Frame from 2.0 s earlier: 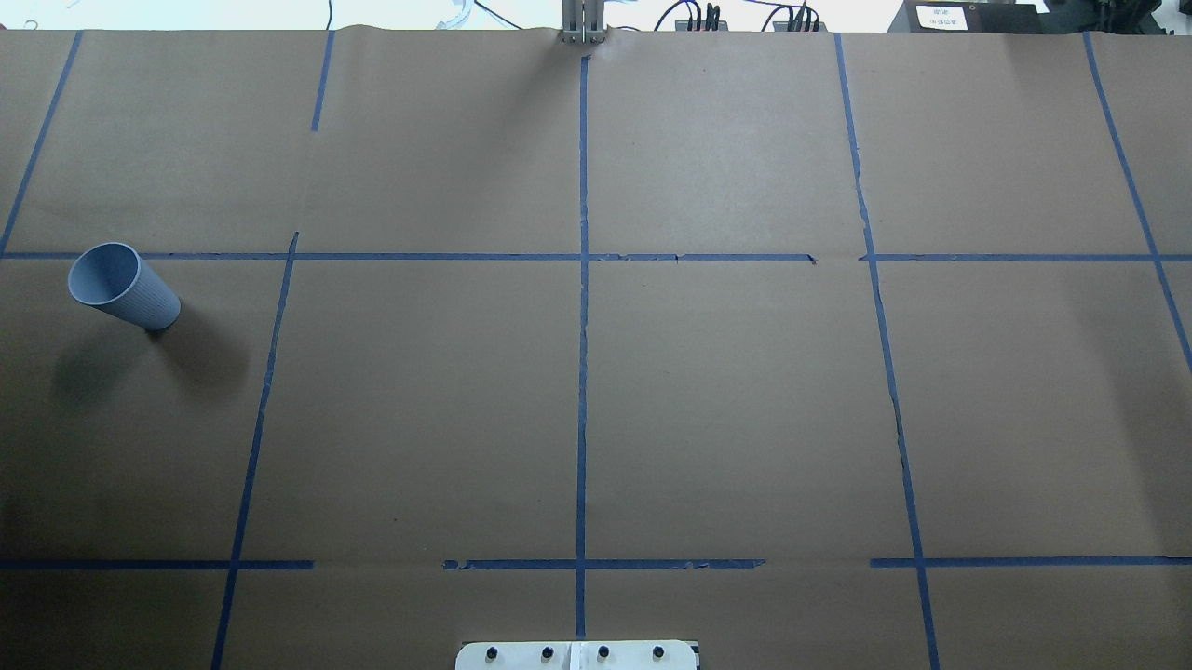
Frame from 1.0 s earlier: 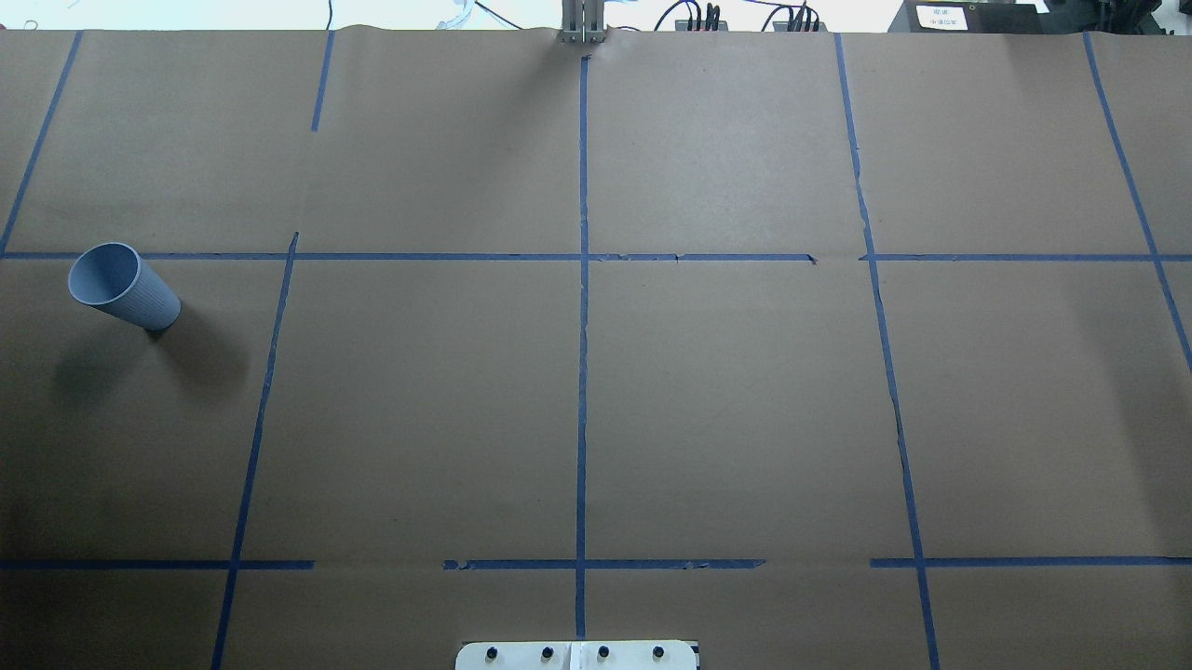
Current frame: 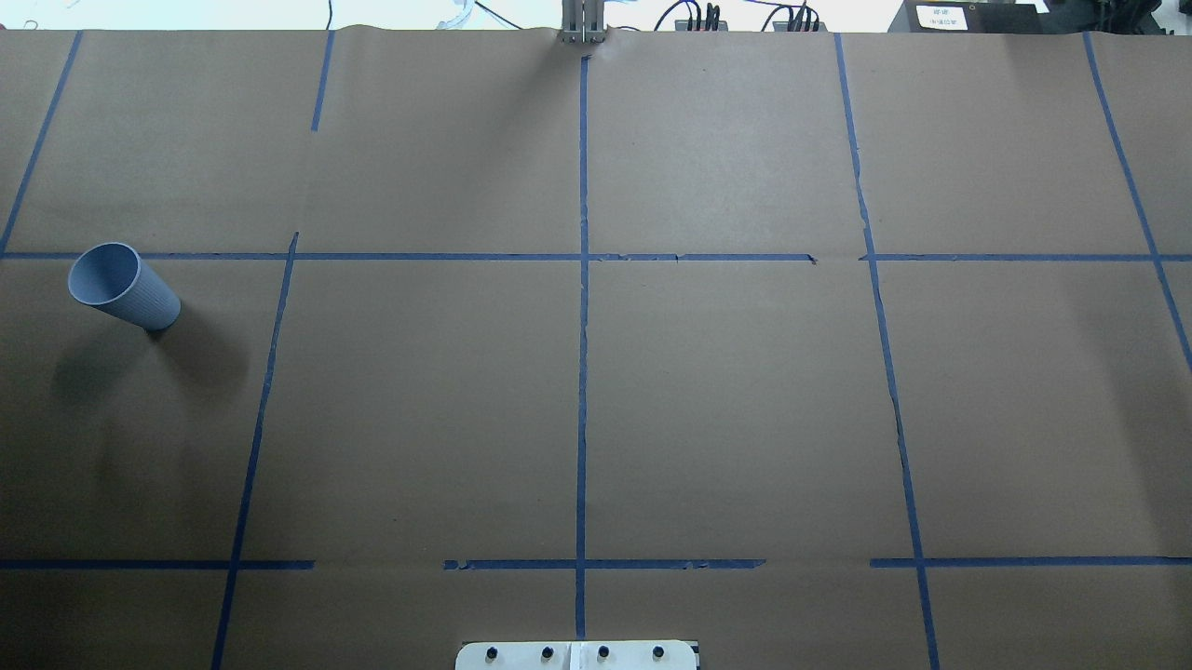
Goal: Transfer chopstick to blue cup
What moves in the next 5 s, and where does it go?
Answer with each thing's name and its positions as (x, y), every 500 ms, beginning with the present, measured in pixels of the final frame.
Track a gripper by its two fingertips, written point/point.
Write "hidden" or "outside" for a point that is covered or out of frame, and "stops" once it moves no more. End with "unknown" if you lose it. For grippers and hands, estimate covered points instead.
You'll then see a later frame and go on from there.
blue cup: (127, 289) (127, 289) (127, 289) (162, 259) (270, 234) (439, 283) (545, 310) (574, 321) (575, 328) stops
robot's left gripper: outside (7, 274)/(79, 267) (53, 294)/(118, 290) (116, 276)/(122, 275) (236, 221)/(239, 221) (420, 277)/(423, 276) (517, 315)/(520, 315) (543, 319)/(546, 319) (549, 330)/(554, 330) (516, 302)/(566, 299) (420, 265)/(497, 254)

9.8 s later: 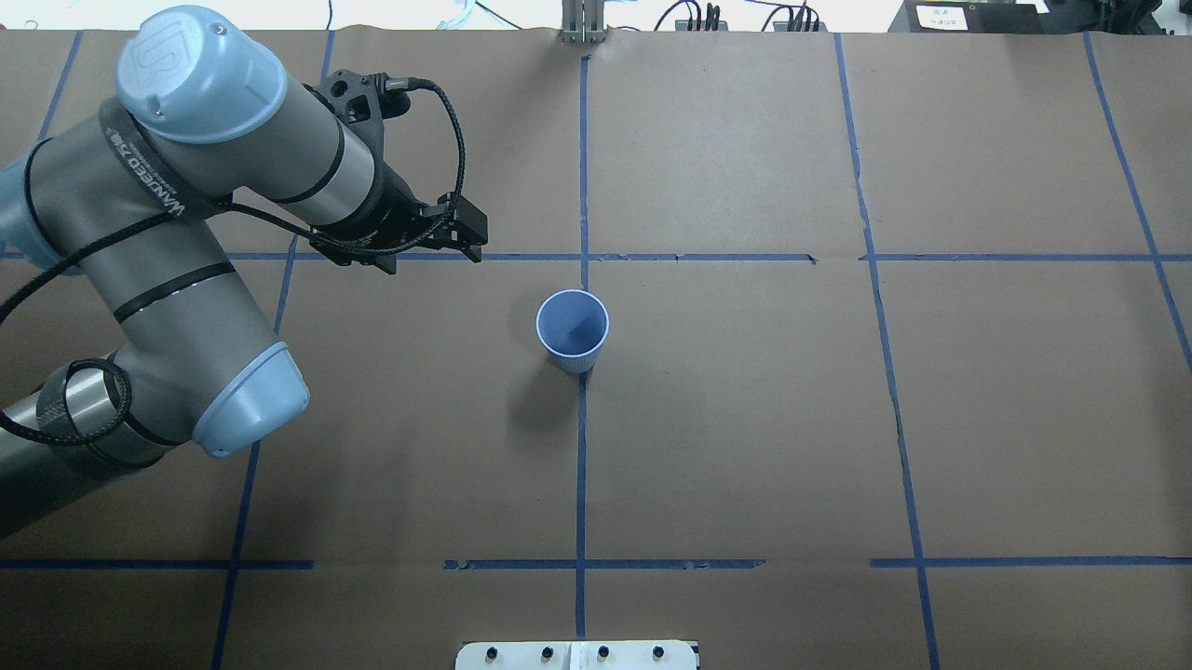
pink chopstick: hidden hidden (1036, 58) (763, 107) (626, 188) (592, 244) (595, 263) (596, 276) (597, 289) stops
robot's left gripper: (399, 266)/(476, 254) (389, 258)/(467, 247) (366, 244)/(443, 232) (294, 205)/(371, 195) (275, 199)/(353, 191) (275, 200)/(353, 191) (276, 201)/(353, 192) (258, 205)/(335, 199) (114, 204)/(192, 217) outside outside
robot's right gripper: outside outside outside (786, 23)/(792, 24) (628, 148)/(635, 148) (612, 191)/(618, 191) (607, 227)/(613, 226) (609, 229)/(662, 222) (758, 199)/(834, 196) (1007, 148)/(1085, 140) outside

